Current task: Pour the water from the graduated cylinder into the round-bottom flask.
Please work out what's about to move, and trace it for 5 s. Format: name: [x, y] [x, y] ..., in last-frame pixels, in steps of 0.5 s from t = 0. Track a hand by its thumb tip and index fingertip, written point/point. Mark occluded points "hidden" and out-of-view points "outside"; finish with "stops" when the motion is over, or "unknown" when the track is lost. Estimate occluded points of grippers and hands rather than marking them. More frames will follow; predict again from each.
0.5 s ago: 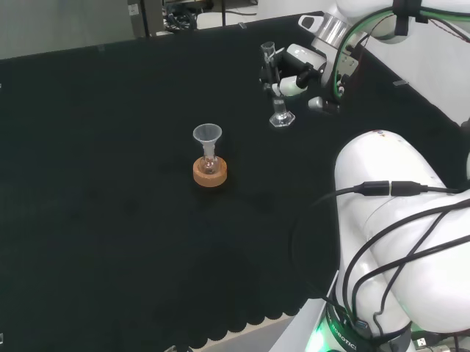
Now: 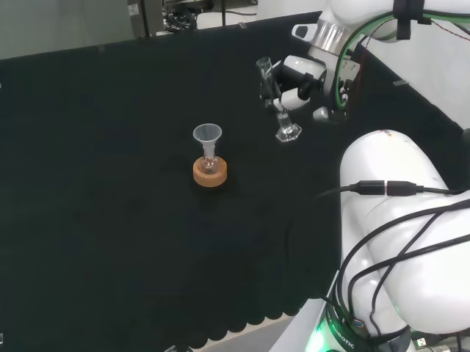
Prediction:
clear glass graduated cylinder: [277, 99] [266, 113] [255, 128] [258, 130] [259, 133] [257, 137] [258, 138] [260, 134] [261, 132] [260, 130] [260, 128]
robot hand: [276, 104]/[264, 87] [264, 118]/[251, 103] [252, 133]/[239, 119] [254, 134]/[241, 123] [254, 138]/[241, 127] [252, 142]/[240, 131] [254, 145]/[241, 132] [255, 141]/[242, 129] [256, 138]/[242, 127] stops

